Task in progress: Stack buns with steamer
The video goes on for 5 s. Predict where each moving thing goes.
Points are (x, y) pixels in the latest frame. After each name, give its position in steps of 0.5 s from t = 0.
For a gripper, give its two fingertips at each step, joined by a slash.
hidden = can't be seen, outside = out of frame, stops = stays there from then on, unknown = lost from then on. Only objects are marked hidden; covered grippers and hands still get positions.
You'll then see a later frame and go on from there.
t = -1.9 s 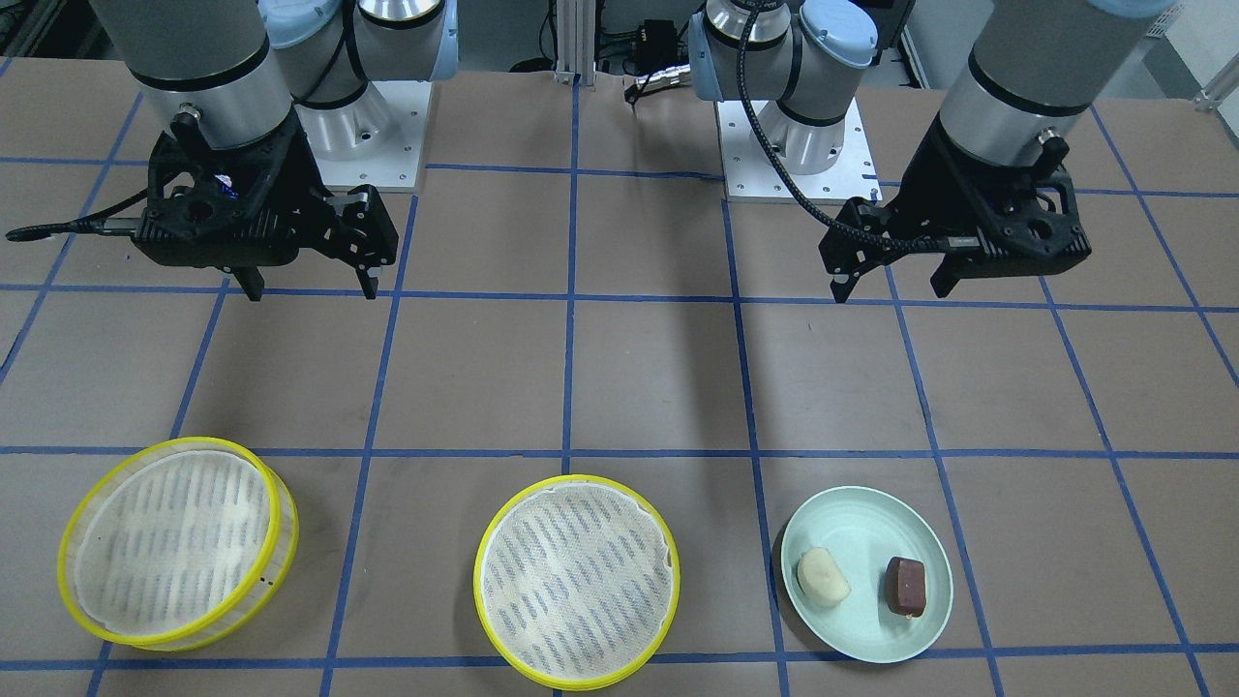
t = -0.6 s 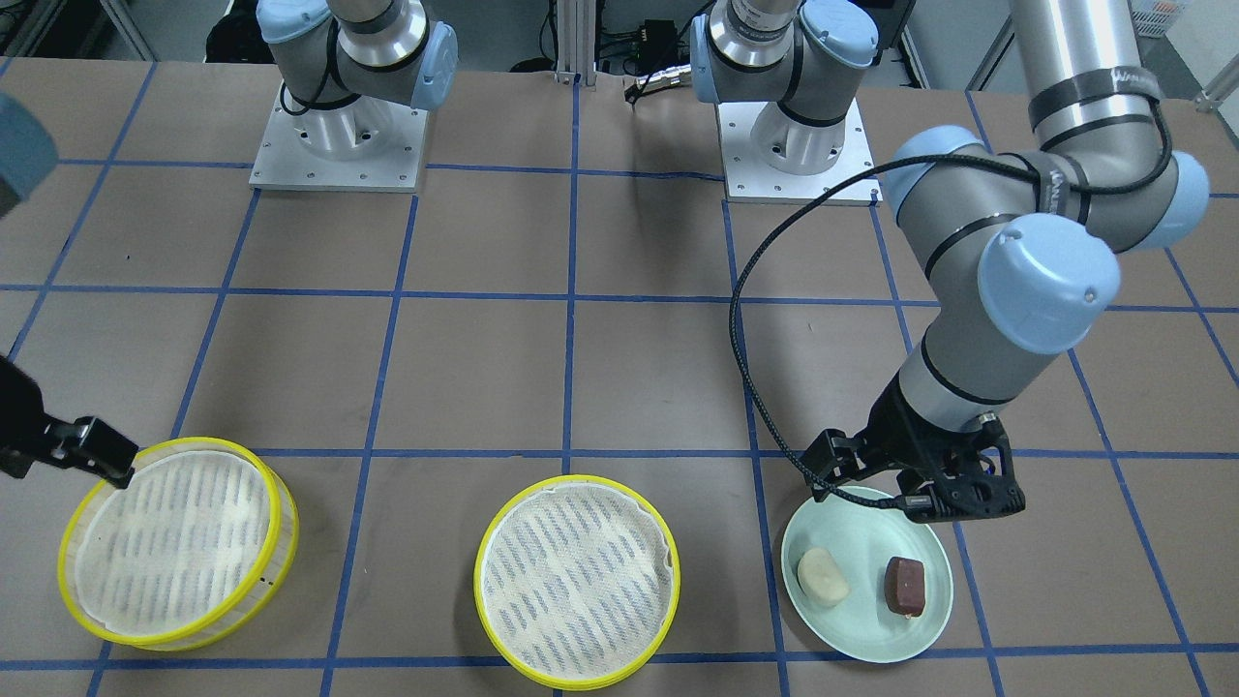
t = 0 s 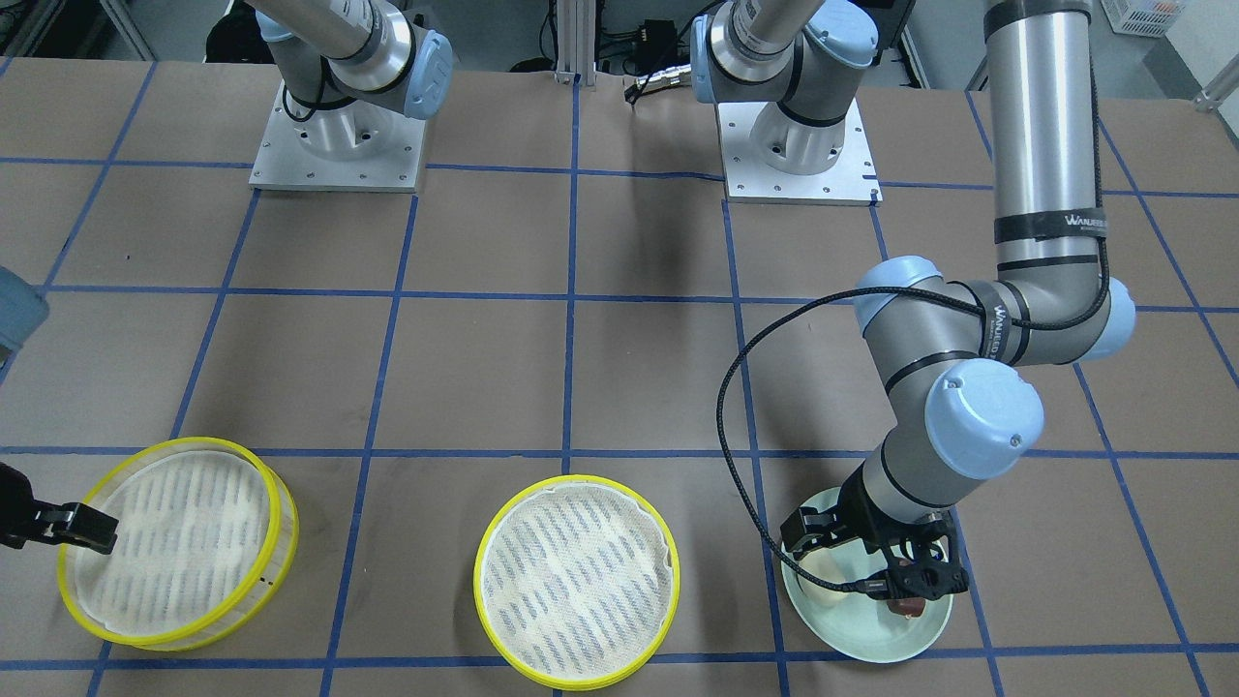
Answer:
yellow-rimmed steamer tray: (178, 542) (170, 535) (161, 528) (162, 521) (195, 514) (228, 507) (283, 503) (373, 503) (478, 502) (569, 501) (550, 494)
white bun: (823, 575) (827, 581) (831, 586) (834, 590) hidden hidden hidden (641, 550) hidden hidden (641, 550)
robot's left gripper: (863, 545)/(796, 552) (841, 561)/(814, 565) (848, 573)/(842, 574) (797, 565)/(793, 566) (639, 553)/(635, 553) (608, 547)/(595, 547) (668, 545)/(597, 549) (849, 537)/(768, 541) (939, 549)/(859, 541) (934, 581)/(862, 571) (916, 587)/(877, 581)
robot's right gripper: (107, 544)/(25, 537) (109, 545)/(51, 542) (84, 531)/(76, 531) (60, 498)/(52, 497) (68, 485)/(60, 483) (117, 480)/(109, 478) (173, 477)/(165, 475) (277, 470)/(269, 468) (421, 467)/(414, 465) (472, 475)/(465, 474) (449, 468)/(442, 467)

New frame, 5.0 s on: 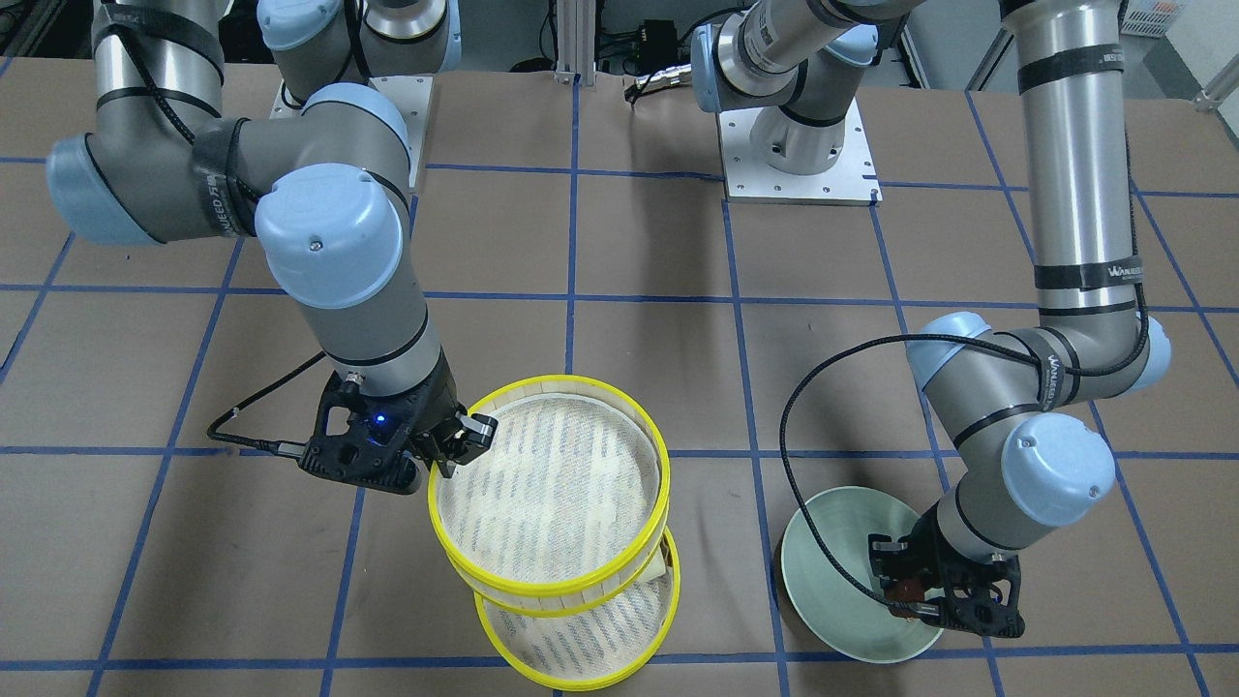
yellow-rimmed steamer tray: (550, 494) (558, 534) (563, 553) (565, 558) (567, 563) (574, 563) (582, 562) stops
brown bun: (906, 587) (924, 592) (926, 574) (917, 541) (907, 507) (905, 498) (904, 494) (904, 494) (904, 494) (864, 496) (803, 499)
robot's left gripper: (916, 587)/(877, 581) (922, 589)/(909, 588) (920, 562)/(910, 563) (900, 514)/(891, 516) (892, 493)/(884, 496) (892, 488)/(884, 491) (889, 484)/(881, 487) (888, 482)/(880, 485) (888, 482)/(880, 485) (887, 482)/(879, 485) (835, 491)/(827, 494)
robot's right gripper: (449, 468)/(442, 467) (457, 492)/(449, 490) (468, 535)/(460, 533) (470, 530)/(463, 528) (474, 527)/(467, 525) (479, 526)/(472, 523) (489, 523)/(482, 520) (494, 524)/(486, 521) (512, 536)/(470, 521) (517, 529)/(452, 507) (473, 433)/(386, 417)

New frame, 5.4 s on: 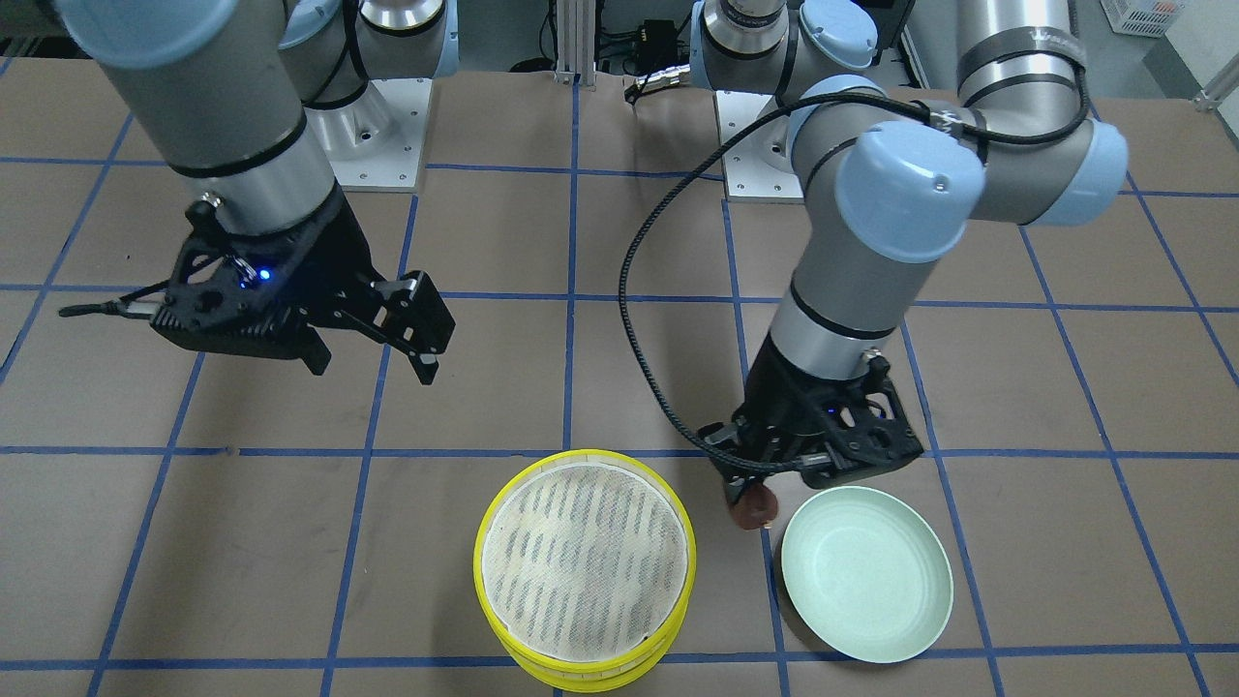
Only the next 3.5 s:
brown bun: (753, 501) (645, 529) (616, 535) (597, 538) (585, 540) stops
robot's left gripper: (687, 497)/(678, 499) (626, 522)/(614, 524) (652, 524)/(589, 533) (734, 488)/(650, 498) (883, 393)/(792, 396) (925, 268)/(830, 267) (918, 253)/(825, 251) (916, 252)/(822, 250)
robot's right gripper: (414, 350)/(313, 346) (390, 294)/(287, 305) (353, 291)/(248, 300) (351, 291)/(246, 300) (354, 292)/(249, 301) (345, 298)/(238, 306) stops

